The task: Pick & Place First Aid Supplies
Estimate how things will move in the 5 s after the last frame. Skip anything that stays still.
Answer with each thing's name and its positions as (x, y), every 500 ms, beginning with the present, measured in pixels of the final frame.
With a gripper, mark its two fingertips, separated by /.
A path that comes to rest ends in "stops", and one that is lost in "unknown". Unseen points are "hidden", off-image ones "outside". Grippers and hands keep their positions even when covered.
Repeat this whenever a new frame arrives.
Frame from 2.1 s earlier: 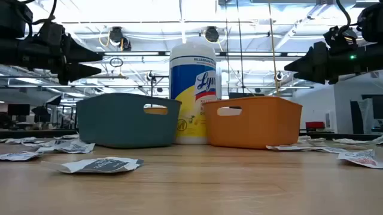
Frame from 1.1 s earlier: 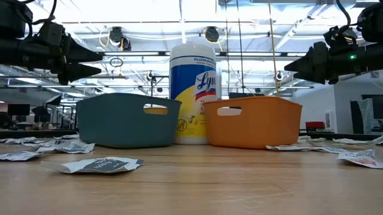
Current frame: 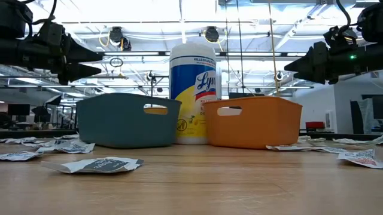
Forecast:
robot's left gripper: (102, 70)/(103, 58) (102, 70)/(103, 58) (102, 68)/(102, 56) (91, 58)/(91, 45) (103, 39)/(106, 19) (116, 21)/outside (113, 31)/(124, 3) (110, 39)/(122, 12) (80, 71)/(96, 62) (61, 77)/(78, 77) (62, 90)/(81, 92)

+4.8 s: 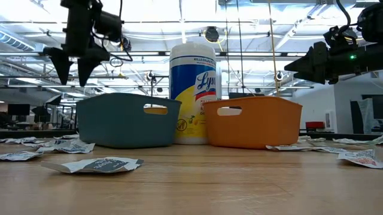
robot's left gripper: (63, 85)/(80, 87) (63, 93)/(84, 94) (67, 90)/(89, 91) (84, 89)/(105, 90) (88, 100)/(108, 104) (83, 115)/(101, 122) (78, 124)/(94, 132) (78, 130)/(93, 137) (85, 135)/(87, 135) (90, 127)/(90, 127) (103, 101)/(103, 101)

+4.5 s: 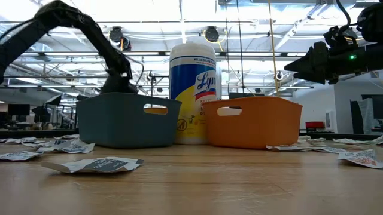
robot's left gripper: (90, 127)/(90, 127) (103, 101)/(103, 101) (123, 96)/(123, 96) (144, 91)/(144, 91) (142, 106)/(142, 106) (145, 114)/(145, 114) (144, 114)/(143, 114) (140, 103)/(147, 101) (119, 99)/(132, 95) (84, 105)/(99, 103) (66, 114)/(83, 113)

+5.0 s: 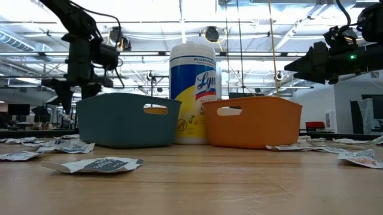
white first aid packet: (68, 137) (69, 138) (69, 138) (71, 131) (74, 115) (77, 99) (98, 96) hidden hidden hidden hidden
robot's left gripper: (66, 114)/(83, 113) (61, 127)/(74, 129) (62, 138)/(73, 140) (70, 140)/(70, 140) (76, 121)/(76, 121) (74, 99)/(74, 99) (102, 96)/(102, 96) (131, 97)/(131, 97) (143, 109)/(143, 109) (144, 120)/(144, 120) (142, 120)/(145, 120)

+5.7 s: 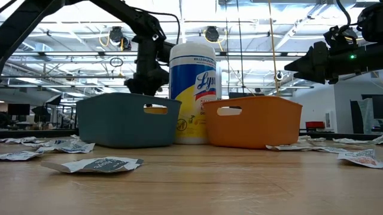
robot's left gripper: (137, 108)/(146, 107) (121, 102)/(133, 102) (88, 102)/(102, 102) (82, 123)/(96, 123) (82, 140)/(95, 139) (84, 140)/(89, 140) (82, 131)/(82, 131) (74, 105)/(74, 105) (114, 97)/(114, 97) (139, 101)/(139, 101) (145, 119)/(145, 119)

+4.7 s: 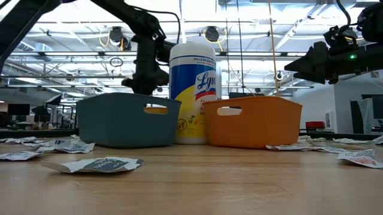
white first aid packet: (33, 142) (33, 142) (33, 142) (33, 142) (33, 142) (33, 142) (33, 142) (33, 142) (32, 138) (28, 129) (25, 120)
robot's left gripper: (142, 110)/(142, 110) (146, 120)/(147, 120) (144, 120)/(152, 120) (134, 108)/(139, 106) (119, 98)/(122, 95) (67, 97)/(67, 91) (23, 104)/(20, 99) (25, 130)/(28, 131) (21, 140)/(25, 143) (20, 141)/(21, 142) (21, 124)/(21, 124)

